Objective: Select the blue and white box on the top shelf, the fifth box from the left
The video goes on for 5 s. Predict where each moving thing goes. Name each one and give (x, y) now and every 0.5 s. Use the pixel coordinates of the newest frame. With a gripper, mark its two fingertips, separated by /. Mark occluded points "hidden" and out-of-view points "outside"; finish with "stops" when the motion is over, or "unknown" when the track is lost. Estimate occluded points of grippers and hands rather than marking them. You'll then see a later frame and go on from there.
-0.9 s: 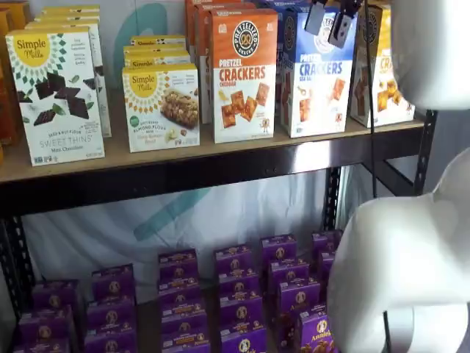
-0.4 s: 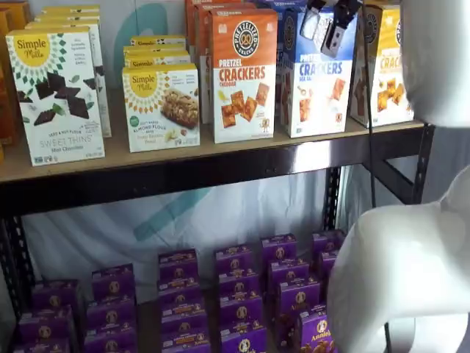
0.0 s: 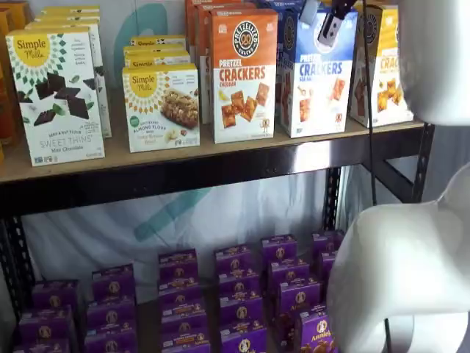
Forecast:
robot gripper: (305, 23)/(323, 46) (307, 14)/(322, 37) (308, 5)/(321, 28) (309, 8)/(321, 30) (309, 16)/(320, 38) (310, 21)/(322, 44) (311, 26)/(322, 46) (312, 29)/(322, 47) (312, 30)/(321, 47) (313, 30)/(322, 47) (317, 27)/(326, 44)

